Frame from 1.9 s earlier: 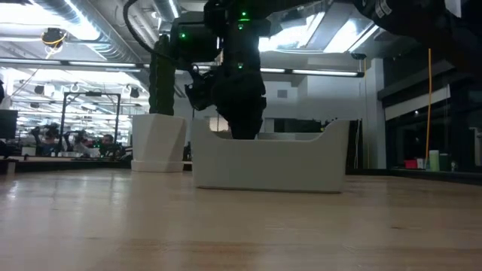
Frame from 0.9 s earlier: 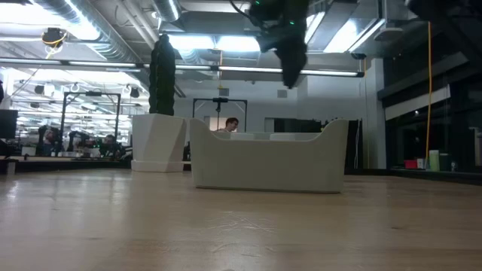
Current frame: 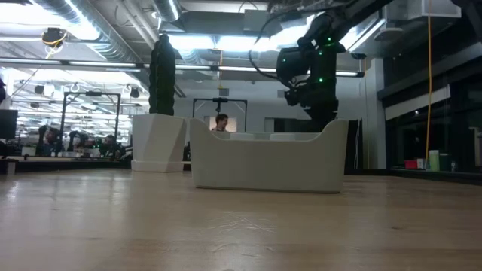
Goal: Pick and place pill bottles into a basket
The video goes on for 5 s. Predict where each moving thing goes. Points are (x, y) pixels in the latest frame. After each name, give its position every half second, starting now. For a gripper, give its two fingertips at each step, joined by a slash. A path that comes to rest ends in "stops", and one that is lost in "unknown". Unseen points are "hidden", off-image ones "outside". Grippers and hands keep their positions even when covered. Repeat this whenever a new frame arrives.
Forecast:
white plastic basket: (269, 157) (269, 157) (269, 157) (269, 157) (269, 157) (269, 157) (269, 157) (269, 157) (277, 157) (286, 157) (288, 157)
white pill bottle: (242, 157) (242, 157) (242, 157) (242, 157) (242, 157) (242, 157) (242, 157) (242, 157) (247, 157) (253, 157) (254, 157)
white pill bottle: hidden hidden hidden hidden hidden (306, 70) (306, 44) (313, 88) (320, 137) (322, 156) (322, 159)
robot's right gripper: (318, 140)/(322, 139) (315, 139)/(322, 139) (321, 153)/(326, 154) (316, 154)/(319, 154) (325, 138)/(327, 140) (295, 51)/(296, 58) (315, 2)/(312, 17) (314, 65)/(313, 75) (319, 123)/(319, 128) (316, 141)/(318, 145) (314, 125)/(316, 133)

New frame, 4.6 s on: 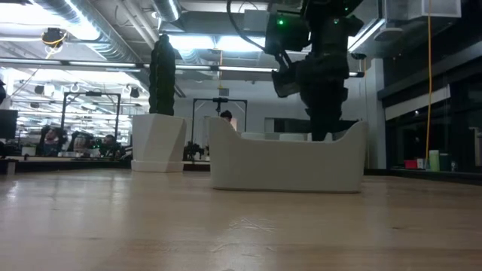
robot's right gripper: (316, 141)/(318, 146) (310, 114)/(313, 123) (286, 80)/(292, 93) (274, 102)/(283, 110) (267, 126)/(276, 128) (265, 127)/(275, 130) (262, 145)/(272, 146) (266, 153)/(274, 153) (269, 152)/(273, 153) (275, 119)/(277, 121) (287, 14)/(285, 24)

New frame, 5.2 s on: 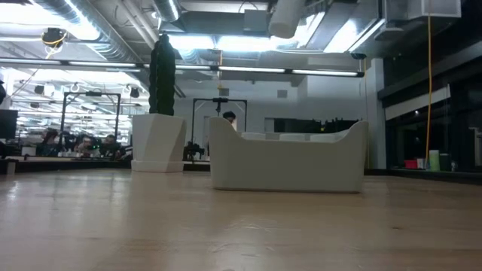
white pill bottle: (288, 14) (305, 27) (322, 40) (336, 62) (335, 115) (325, 146) (323, 155) stops
robot's left gripper: outside outside outside outside outside outside outside outside outside outside (93, 16)/outside
robot's right gripper: outside/(290, 8) (301, 11)/(297, 24) (302, 30)/(297, 39) (340, 39)/(334, 50) (339, 93)/(333, 100) (330, 132)/(326, 136) (332, 138)/(329, 142) (319, 95)/(316, 107) (289, 7)/(288, 27) outside outside

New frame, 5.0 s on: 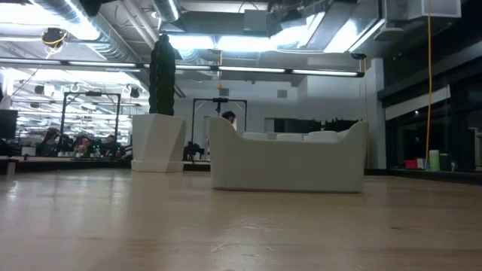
white pill bottle: hidden hidden hidden hidden hidden hidden hidden hidden hidden (224, 46) (237, 96)
robot's left gripper: (93, 16)/outside (55, 11)/outside outside outside outside outside outside (26, 47)/outside (208, 13)/outside (227, 50)/(223, 33) (242, 97)/(237, 85)

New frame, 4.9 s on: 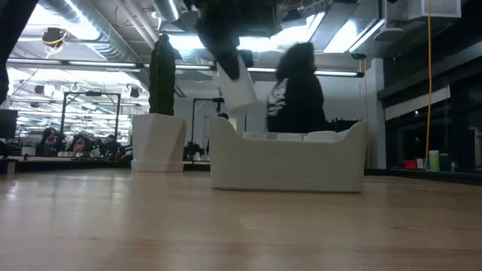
white pill bottle: (236, 85) (237, 138) (241, 149) (244, 155) stops
robot's left gripper: (240, 88)/(234, 76) (239, 137)/(233, 129) (240, 149)/(233, 137) (233, 96)/(222, 71) (226, 50)/(218, 36) (248, 52)/(250, 40) (261, 50)/(268, 29) (260, 41)/(267, 16) (260, 41)/(267, 16) (260, 41)/(267, 15) (250, 45)/(254, 21)

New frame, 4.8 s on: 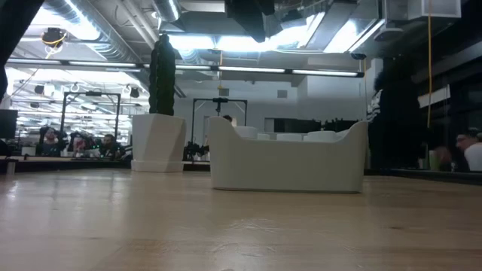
white plastic basket: (288, 157) (288, 157) (288, 157) (292, 157) (299, 157) (307, 157) stops
white pill bottle: (258, 157) (258, 157) (258, 157) (260, 157) (265, 157) stops
white pill bottle: (289, 157) (289, 157) (289, 157) hidden hidden hidden hidden hidden hidden (304, 157) (304, 157)
white pill bottle: (322, 158) (322, 158) (322, 158) (325, 158) (330, 159) (336, 159) stops
white pill bottle: (244, 155) (244, 155) (244, 155) (255, 154) (273, 153) (291, 152) (290, 155) (285, 157) stops
robot's left gripper: (260, 41)/(267, 15) (245, 46)/(250, 25) (258, 13)/outside outside outside outside outside outside outside outside outside
robot's right gripper: outside outside outside (383, 45)/(376, 58) (318, 96)/(311, 102) (316, 131)/(308, 134) (312, 139)/(305, 141) (316, 138)/(304, 142) (325, 129)/(312, 134) (344, 125)/(330, 129) (356, 113)/(340, 117)

